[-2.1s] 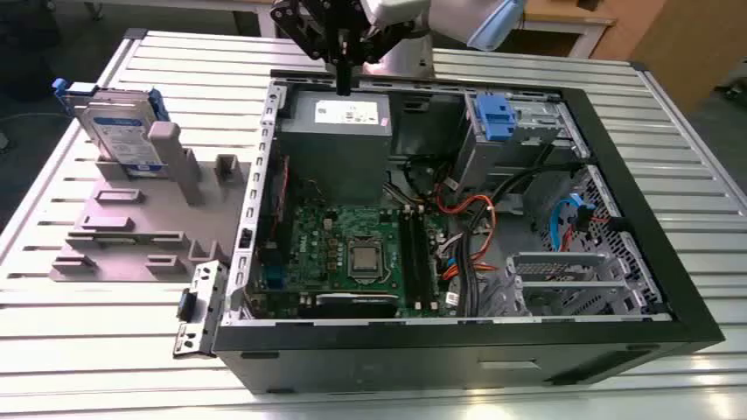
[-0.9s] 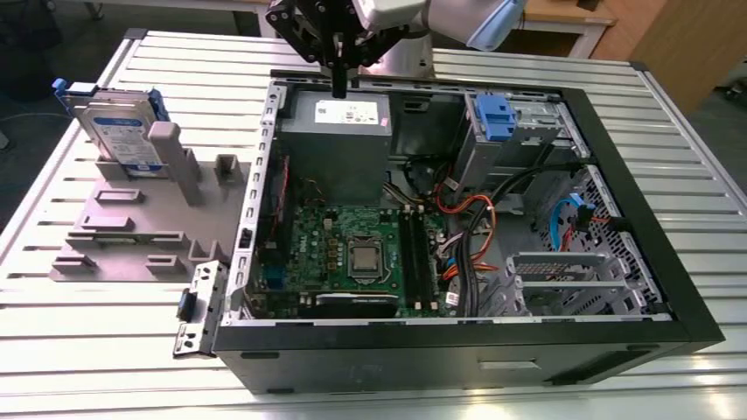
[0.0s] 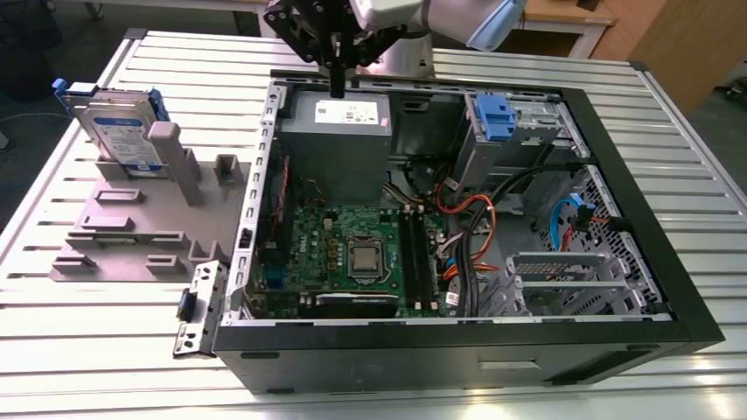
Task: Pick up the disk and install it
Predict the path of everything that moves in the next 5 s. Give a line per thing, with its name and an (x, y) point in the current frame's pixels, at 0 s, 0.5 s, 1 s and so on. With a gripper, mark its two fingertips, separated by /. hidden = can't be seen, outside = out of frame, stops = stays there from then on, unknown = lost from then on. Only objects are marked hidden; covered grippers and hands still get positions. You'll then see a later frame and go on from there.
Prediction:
gripper: (341, 94)/(340, 94) (339, 94)/(338, 94) (337, 94)/(336, 94) (333, 94)/(332, 93) (332, 93)/(331, 93) (330, 93)/(329, 93) (328, 93)/(328, 93) stops

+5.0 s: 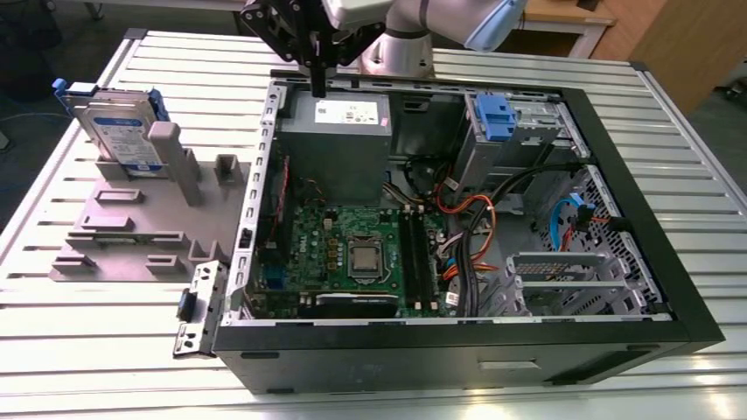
gripper: (323, 93)/(322, 93) (320, 93)/(319, 93) (318, 93)/(317, 93) (316, 93)/(316, 93) (315, 93)/(314, 93) (314, 93)/(313, 93) (313, 93)/(312, 93) (312, 93)/(312, 93) (310, 93)/(309, 93) (307, 93)/(306, 93) (298, 92)/(298, 92)

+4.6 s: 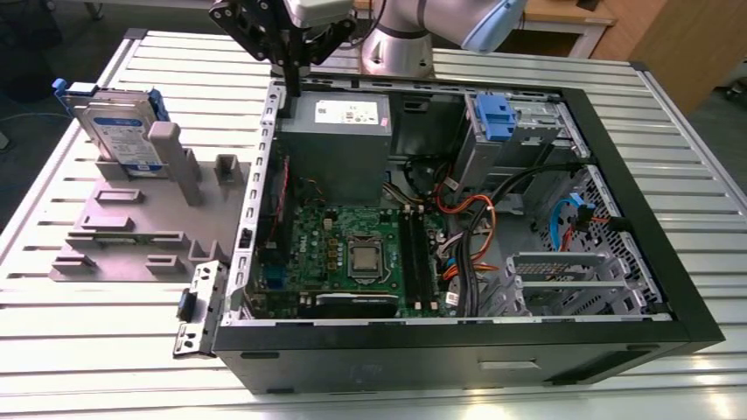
gripper: (302, 92)/(301, 92) (298, 92)/(297, 92) (296, 92)/(295, 92) (291, 92)/(291, 92) (288, 92)/(287, 92) (286, 92)/(286, 92) (282, 94)/(282, 94) stops

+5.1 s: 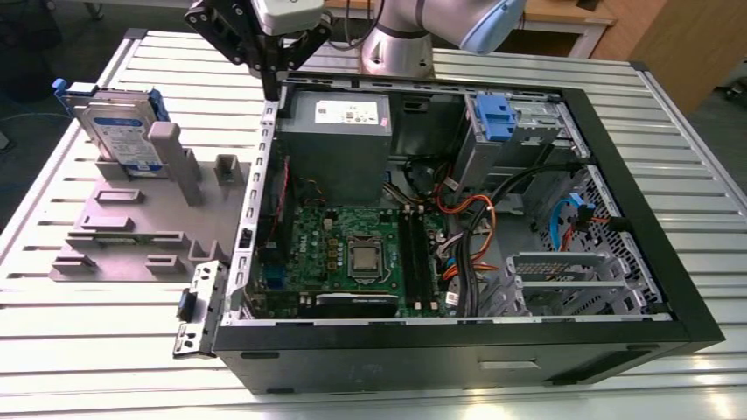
gripper: (278, 96)/(277, 96) (275, 97)/(274, 97) (270, 100)/(269, 100) (269, 100)/(269, 100) (269, 100)/(268, 100) stops

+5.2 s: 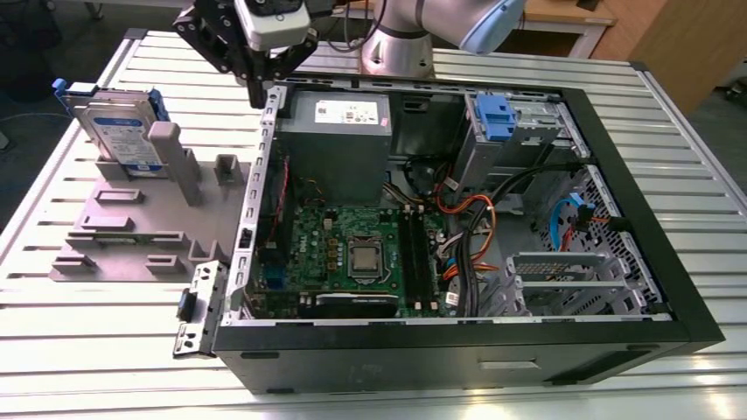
gripper: (263, 104)/(263, 104) (263, 104)/(262, 104) (262, 105)/(261, 105) (257, 105)/(257, 105) (246, 105)/(245, 105) (232, 104)/(231, 104) (220, 103)/(220, 103) (212, 103)/(211, 103) (207, 103)/(206, 103) stops

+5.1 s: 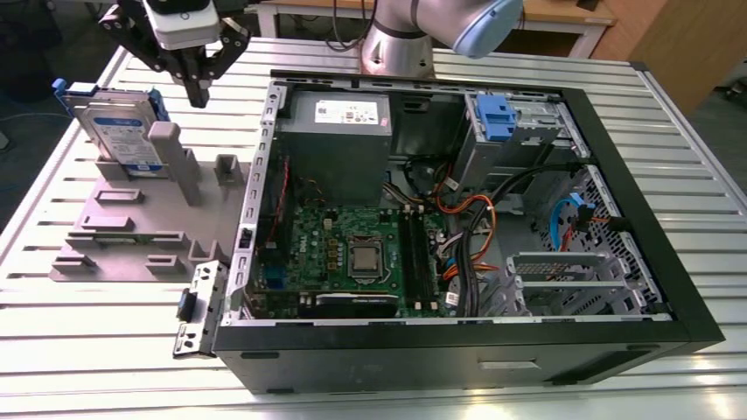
gripper: (205, 103)/(204, 103) (205, 103)/(204, 103) (206, 99)/(205, 99) (196, 90)/(196, 90) (176, 88)/(175, 88) (165, 87)/(164, 87) (164, 87)/(164, 87) (163, 87)/(162, 87) (162, 87)/(162, 87) (156, 87)/(155, 87) (147, 84)/(146, 84)

